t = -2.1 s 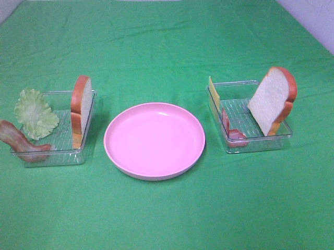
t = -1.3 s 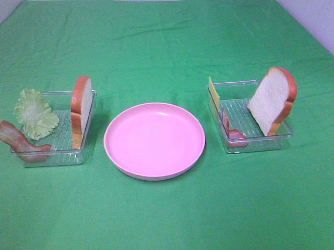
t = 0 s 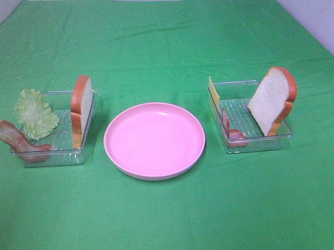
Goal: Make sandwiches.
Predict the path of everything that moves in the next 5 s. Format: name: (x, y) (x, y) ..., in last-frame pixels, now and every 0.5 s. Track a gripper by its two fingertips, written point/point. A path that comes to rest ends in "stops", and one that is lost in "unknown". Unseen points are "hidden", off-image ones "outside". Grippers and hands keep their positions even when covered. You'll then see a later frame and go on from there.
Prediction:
white bread slice: (81, 111) (81, 111) (81, 111) (81, 111) (81, 111) (79, 112) (73, 105) (76, 74) (104, 61) (134, 99) (156, 127)
left gripper: outside outside outside (43, 91)/(92, 94) (58, 101)/(91, 104) (66, 107)/(86, 110) (58, 94)/(78, 101) (55, 62)/(77, 67) (79, 56)/(101, 54) (111, 96)/(130, 92) (136, 126)/(153, 121)

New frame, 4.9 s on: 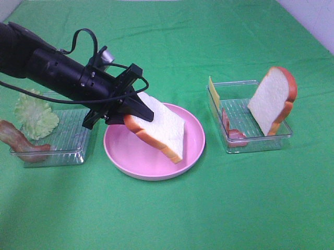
white bread slice: (156, 127) (159, 129) (160, 132) (161, 134) (157, 135) (153, 142) stops
left gripper: (135, 125)/(152, 120) (139, 127)/(157, 123) (141, 130)/(162, 123) (140, 134)/(167, 123) (132, 130)/(162, 118) (85, 99)/(125, 93) (10, 64)/(50, 65) (5, 82)/(44, 83) (10, 108)/(48, 108) (17, 102)/(41, 104) (24, 97)/(38, 99)

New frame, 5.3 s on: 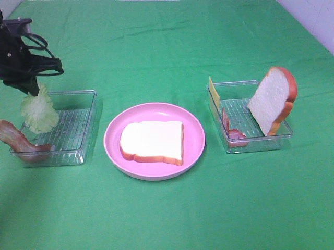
green lettuce leaf: (39, 108) (106, 86) (167, 91) (163, 119) (159, 135) (155, 135) stops
left gripper: (29, 94)/(36, 96) (96, 72)/(103, 72) (160, 79)/(168, 78) (155, 107)/(164, 107) (141, 115)/(161, 115) (99, 94)/(135, 98) (35, 85)/(80, 97) (3, 98)/(30, 104) (0, 131)/(19, 135) (3, 140)/(19, 142) (6, 139)/(17, 139)

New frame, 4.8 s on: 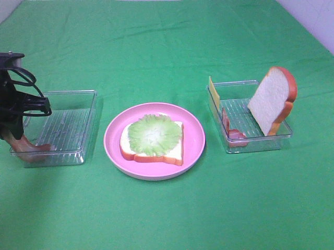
brownish bacon strip: (22, 144) (27, 140) (74, 81) (104, 97) (134, 113) (157, 127) (153, 132) stops
left gripper: (5, 139)/(19, 140) (12, 135)/(17, 135) (63, 78)/(69, 76) (91, 94)/(96, 92) (118, 110)/(124, 109) (134, 119)/(147, 118) (92, 98)/(135, 99) (35, 80)/(85, 89) outside outside outside

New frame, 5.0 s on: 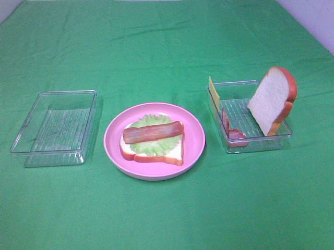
pinkish bacon strip: (231, 131) (231, 131) (231, 131) (231, 131) (231, 131) (231, 131) (231, 131) (223, 130) (185, 125) (146, 120) (125, 119)
right gripper: outside outside (327, 128)/(333, 135) (303, 105)/(326, 111) (252, 101)/(285, 105) (215, 113)/(247, 115) (215, 123)/(236, 123) (215, 121)/(220, 120) (179, 114)/(184, 114) (142, 107)/(147, 107) (127, 106)/(132, 107)

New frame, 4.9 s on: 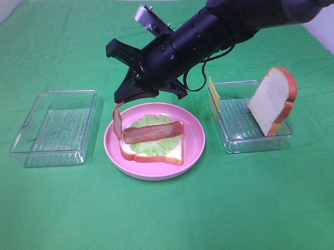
pinkish bacon strip: (118, 117) (144, 126) (156, 135) (159, 137) stops
yellow cheese slice: (214, 98) (214, 98) (214, 98) (214, 98) (214, 98) (214, 98) (214, 98) (214, 99) (205, 100) (181, 101) (157, 102)
right gripper: (116, 101)/(121, 103) (158, 118)/(163, 117) (167, 121)/(191, 120) (180, 100)/(214, 96) (201, 84)/(234, 82) (204, 92)/(230, 90) (206, 96)/(226, 94) (207, 98)/(224, 96) (199, 100)/(213, 98) (177, 97)/(187, 98) (155, 95)/(161, 98)

